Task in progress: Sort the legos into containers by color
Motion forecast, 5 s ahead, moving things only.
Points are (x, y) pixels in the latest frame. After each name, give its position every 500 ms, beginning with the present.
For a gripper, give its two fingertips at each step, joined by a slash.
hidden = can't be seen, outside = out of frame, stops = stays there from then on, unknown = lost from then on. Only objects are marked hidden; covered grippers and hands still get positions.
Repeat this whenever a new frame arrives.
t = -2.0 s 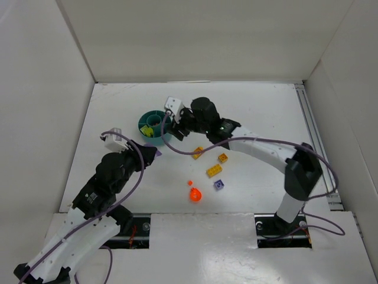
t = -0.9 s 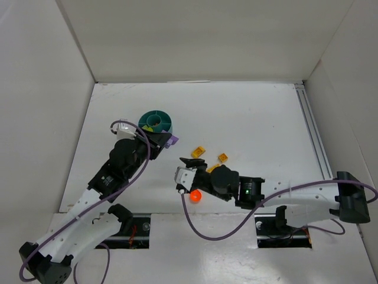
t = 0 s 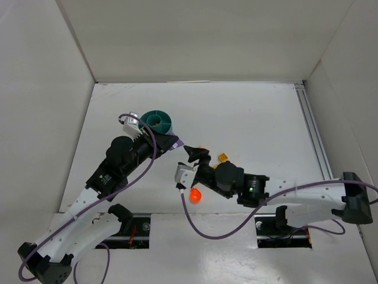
light purple lego piece: (176, 143) (181, 156) (184, 166) (183, 163) (183, 164) (181, 162) (181, 162) (187, 176) (212, 187) (217, 189) (217, 189)
purple lego piece with orange pattern: (172, 137) (181, 153) (188, 166) (187, 163) (187, 164) (185, 162) (185, 162) (191, 176) (216, 186) (222, 189) hidden
small square purple brick: hidden hidden (219, 185) (219, 185) (219, 185) (219, 185) (219, 185) (219, 185) (224, 182) (226, 182) hidden
round orange lego piece: (196, 195) (196, 195) (196, 195) (196, 195) (196, 195) (196, 195) (196, 195) (194, 197) (187, 206) stops
tiny orange lego: hidden hidden (190, 183) (190, 183) (190, 183) (190, 183) (190, 183) (189, 182) (187, 176) stops
robot's left gripper: (173, 139)/(177, 137) (186, 157)/(189, 162) (190, 164)/(191, 171) (188, 159)/(189, 167) (189, 160)/(190, 168) (186, 158)/(188, 166) (187, 158)/(188, 166) (179, 145)/(186, 167) (176, 140)/(188, 161) (171, 155)/(186, 159) (174, 165)/(187, 167)
robot's right gripper: (178, 161)/(183, 146) (189, 175)/(198, 150) (188, 180)/(194, 153) (186, 173)/(185, 151) (186, 175)/(182, 158) (185, 174)/(182, 159) (184, 172)/(181, 159) (188, 165)/(187, 158) (196, 156)/(196, 155) (223, 178)/(228, 171) (221, 195)/(227, 188)

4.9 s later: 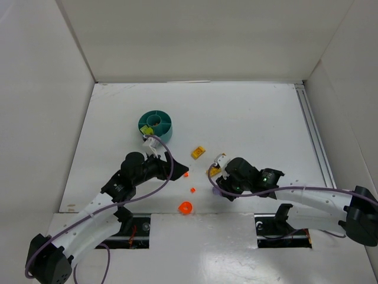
light purple lego piece: (217, 189) (217, 189) (217, 188) (211, 179) (205, 173) (203, 169) (199, 170) (191, 174) hidden hidden hidden
purple lego piece with orange pattern: hidden hidden hidden (213, 172) (208, 168) (206, 166) (205, 165) hidden hidden hidden hidden
robot's left gripper: (174, 165)/(188, 168) (173, 164)/(187, 167) (174, 166)/(188, 169) (187, 172)/(195, 180) (197, 170)/(204, 177) (201, 168)/(206, 172) (202, 167)/(205, 169) (192, 170)/(195, 171) (166, 132)/(171, 130) (159, 114)/(165, 112) (164, 108)/(169, 107)
robot's right gripper: (222, 194)/(228, 187) (220, 195)/(227, 190) (219, 192)/(222, 190) (215, 185)/(218, 182) (208, 176)/(210, 173) (206, 175)/(208, 171) (205, 173)/(208, 170) (221, 153)/(224, 151) (223, 148)/(227, 146) (226, 141)/(229, 139) (230, 142)/(234, 140)

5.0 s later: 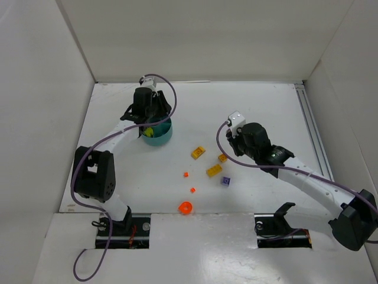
purple lego piece with orange pattern: hidden hidden hidden hidden hidden (190, 118) (169, 111) (163, 114) hidden (163, 121) (163, 121)
robot's left gripper: (164, 108)/(169, 107) (163, 110)/(168, 109) (160, 112)/(166, 111) (160, 112)/(165, 111) (156, 112)/(169, 111) (139, 102)/(160, 97) (122, 145)/(136, 129) (122, 146)/(137, 130) (122, 146)/(137, 130) (125, 146)/(140, 130) (137, 148)/(153, 136)
robot's right gripper: (230, 142)/(234, 140) (230, 143)/(233, 141) (231, 143)/(234, 140) (233, 144)/(236, 142) (232, 144)/(235, 142) (199, 129)/(201, 126) (169, 119)/(172, 116) (166, 117)/(169, 115) (163, 122)/(167, 119) (167, 124)/(173, 118) (210, 156)/(227, 145)

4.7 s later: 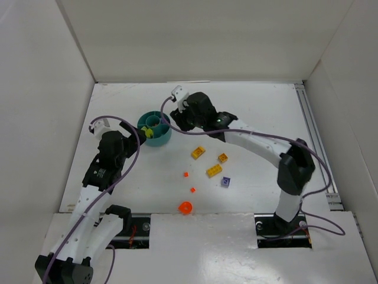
small square purple brick: (226, 182) hidden hidden hidden hidden hidden hidden hidden hidden (165, 120) (165, 120)
robot's left gripper: (128, 145)/(143, 131) (139, 150)/(155, 139) (139, 150)/(155, 139) (139, 151)/(155, 141) (138, 152)/(154, 141) (137, 152)/(153, 141) (137, 152)/(154, 141) (139, 151)/(155, 141) (139, 151)/(156, 141) (150, 154)/(167, 147) (177, 192)/(188, 191)
robot's right gripper: (177, 123)/(186, 114) (217, 177)/(234, 168) (219, 180)/(225, 178) (201, 160)/(208, 156) (169, 118)/(176, 114) (161, 121)/(166, 117) (158, 118)/(163, 114) (156, 116)/(162, 112) (157, 120)/(167, 113) (190, 128)/(208, 117) (225, 162)/(242, 150)

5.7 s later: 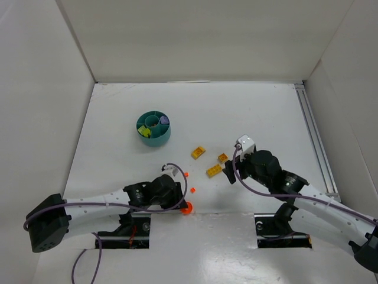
round orange lego piece: (186, 208) (194, 191) (168, 137) (148, 99) hidden hidden hidden hidden hidden hidden hidden
robot's left gripper: (182, 205)/(186, 205) (190, 193)/(190, 193) (169, 116)/(170, 116) (140, 104)/(140, 104) (139, 108)/(140, 108) (143, 115)/(144, 115) (140, 116)/(144, 116) (129, 109)/(152, 106) (187, 158)/(207, 162) (184, 176)/(194, 177) (186, 173)/(191, 172)
robot's right gripper: (222, 169)/(238, 157) (226, 168)/(242, 156) (230, 164)/(247, 152) (231, 154)/(247, 142) (226, 155)/(239, 140) (227, 154)/(239, 139) (228, 153)/(241, 137) (227, 154)/(240, 138) (234, 155)/(251, 143) (240, 158)/(257, 146) (240, 159)/(258, 148)

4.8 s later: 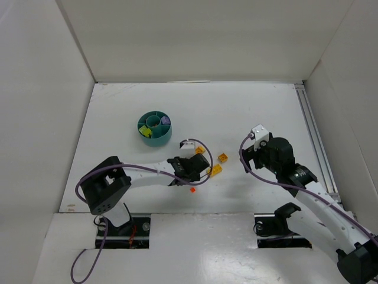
robot's left gripper: (185, 174)/(194, 174) (187, 172)/(190, 172) (173, 138)/(176, 137) (140, 111)/(143, 110) (144, 115)/(146, 115) (141, 116)/(149, 114) (132, 118)/(153, 112) (136, 143)/(153, 134) (137, 147)/(154, 138) (136, 148)/(154, 138) (130, 147)/(146, 135)
robot's right gripper: (240, 158)/(258, 147) (240, 160)/(258, 148) (242, 158)/(260, 147) (240, 149)/(258, 138) (238, 150)/(255, 140) (238, 150)/(255, 140) (222, 161)/(235, 145) (201, 191)/(203, 175) (192, 192)/(192, 180) (190, 188)/(190, 185) (178, 168)/(178, 164)

